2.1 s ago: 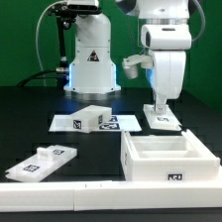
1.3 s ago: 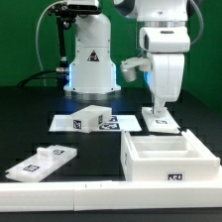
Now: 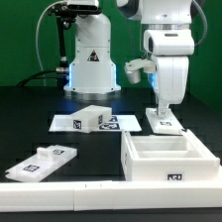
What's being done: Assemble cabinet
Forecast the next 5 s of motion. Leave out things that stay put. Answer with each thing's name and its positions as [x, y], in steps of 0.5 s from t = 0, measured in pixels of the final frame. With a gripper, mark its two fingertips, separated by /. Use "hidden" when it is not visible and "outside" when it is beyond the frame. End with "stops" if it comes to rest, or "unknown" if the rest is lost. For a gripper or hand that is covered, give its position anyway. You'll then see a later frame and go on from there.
white cabinet door with handle: [164, 121] [167, 123] [170, 127] [172, 129] [176, 135] [177, 138] [181, 143] [180, 143] [179, 145] stops
gripper: [162, 115]/[162, 114] [165, 117]/[165, 116] [169, 121]/[168, 120] [171, 121]/[171, 120] [180, 130]/[179, 129] [177, 131]/[176, 130] [181, 138]/[181, 136] [180, 139]/[178, 134] [184, 149]/[174, 126] [164, 124]/[158, 106] [162, 127]/[156, 108]

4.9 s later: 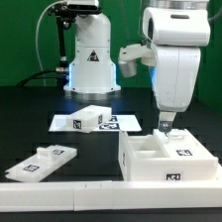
white cabinet door with handle: [42, 163] [42, 163] [42, 163] [42, 163] [42, 163] [42, 163] [37, 165] [44, 155] [72, 127] [67, 120] [99, 101]
gripper: [164, 128]/[158, 108] [90, 129]/[99, 111] [77, 135]/[94, 117] [41, 146]/[66, 128] [13, 158]/[49, 142] [17, 165]/[52, 147] [30, 158]/[41, 153] [34, 156]/[37, 155] [74, 115]/[76, 115] [70, 108]/[71, 108] [102, 89]/[102, 88]

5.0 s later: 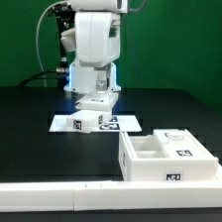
white cabinet door with handle: [99, 101] [117, 102] [135, 103] [141, 108] [136, 110] [134, 112] [134, 111] [128, 113] [131, 106] [127, 103] [120, 109]
gripper: [102, 89]/[102, 88] [112, 90]/[112, 89] [138, 92]/[137, 91] [148, 98]/[147, 97] [142, 99]/[142, 98] [138, 102]/[138, 100] [138, 101]/[137, 99] [132, 103]/[131, 101] [131, 102]/[131, 100] [128, 91]/[128, 90] [118, 99]/[117, 98]

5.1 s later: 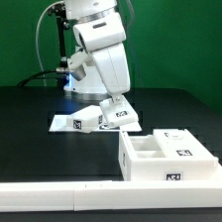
white cabinet door with handle: [119, 111] [121, 113] [124, 115] [126, 117] [127, 116] [131, 117] [133, 119] [136, 121] [139, 122] [137, 125] [140, 129]
gripper: [117, 101]/[116, 100] [112, 104]/[111, 103] [121, 105]/[121, 104] [124, 107]/[123, 106] [124, 105]/[124, 104] [131, 106]/[130, 105] [132, 110]/[132, 109] [137, 110]/[137, 109] [139, 112]/[139, 111] [136, 116]/[135, 115] [139, 117]/[138, 116]

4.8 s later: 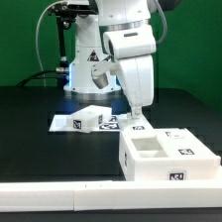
white cabinet door with handle: [136, 126] [146, 133] [147, 136] [152, 143] [153, 145] stops
gripper: [136, 116]/[135, 115] [145, 119]/[144, 118] [143, 123]/[143, 122] [152, 133]/[152, 132] [154, 136]/[153, 135] [155, 139]/[151, 132] [158, 146]/[148, 127] [157, 146]/[147, 125] [126, 105]/[134, 94] [117, 107]/[139, 95] [112, 109]/[153, 100]

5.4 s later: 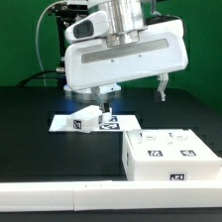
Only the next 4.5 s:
gripper: [109, 111]/[155, 102] [147, 115]/[190, 108] [142, 119]/[186, 113] [140, 136]/[183, 130] [134, 142]/[175, 137] [131, 153]/[173, 148] [138, 153]/[167, 150] [151, 152]/[154, 152] [153, 152]/[153, 152] [152, 151]/[152, 151]

